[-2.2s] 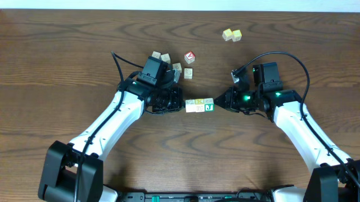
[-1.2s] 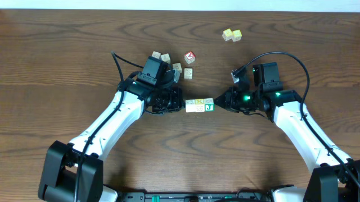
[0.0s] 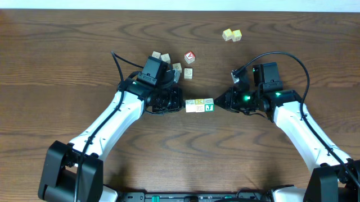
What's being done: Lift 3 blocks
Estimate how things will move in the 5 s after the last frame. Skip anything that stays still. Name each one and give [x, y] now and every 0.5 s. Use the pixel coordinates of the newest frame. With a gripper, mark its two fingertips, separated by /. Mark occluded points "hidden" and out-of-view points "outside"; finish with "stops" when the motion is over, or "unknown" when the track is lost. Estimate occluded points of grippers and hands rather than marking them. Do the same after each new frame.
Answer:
robot's right gripper: [214, 101]/[214, 101] [214, 102]/[214, 102] [214, 103]/[214, 103] [214, 103]/[214, 103] [214, 103]/[214, 103] [214, 103]/[214, 103] [213, 102]/[213, 102] [212, 102]/[212, 102] [214, 103]/[214, 103] [213, 104]/[213, 104] [214, 111]/[214, 111]

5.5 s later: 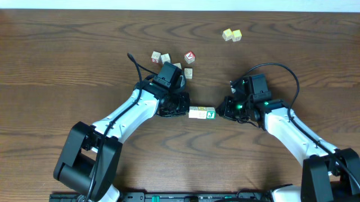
robot's left gripper: [188, 111]/[189, 110] [189, 111]/[190, 111] [188, 115]/[189, 115] [188, 115]/[189, 115] [188, 115]/[188, 115] [187, 113]/[188, 113] [187, 112]/[188, 112] [185, 110]/[186, 110] [174, 107]/[175, 107] [132, 94]/[151, 90] [121, 96]/[143, 91]
robot's right gripper: [215, 110]/[215, 110] [214, 113]/[214, 113] [214, 112]/[214, 112] [214, 114]/[214, 114] [214, 114]/[214, 114] [213, 113]/[213, 113] [213, 113]/[213, 113] [213, 114]/[213, 114] [222, 117]/[222, 117] [229, 108]/[245, 110] [236, 124]/[266, 128]

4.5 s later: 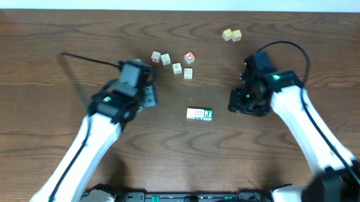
robot's left gripper: [132, 94]/[151, 90] [121, 96]/[143, 91] [121, 96]/[143, 91] [121, 96]/[143, 91] [121, 96]/[143, 91] [121, 96]/[143, 91] [121, 96]/[143, 91] [121, 96]/[143, 91] [121, 96]/[143, 91] [117, 102]/[140, 98] [98, 119]/[121, 117]
robot's right gripper: [229, 108]/[245, 110] [236, 124]/[266, 128] [237, 126]/[267, 130] [241, 118]/[272, 121] [265, 109]/[297, 107] [262, 113]/[294, 110] [267, 114]/[298, 115] [271, 114]/[303, 116] stops

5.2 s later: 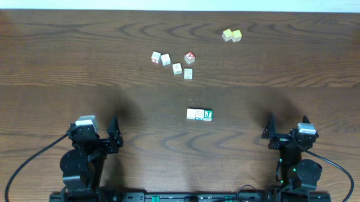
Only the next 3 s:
robot's left gripper: [92, 119]/[114, 116] [99, 112]/[120, 112] [98, 115]/[119, 114] [95, 116]/[117, 114] stops

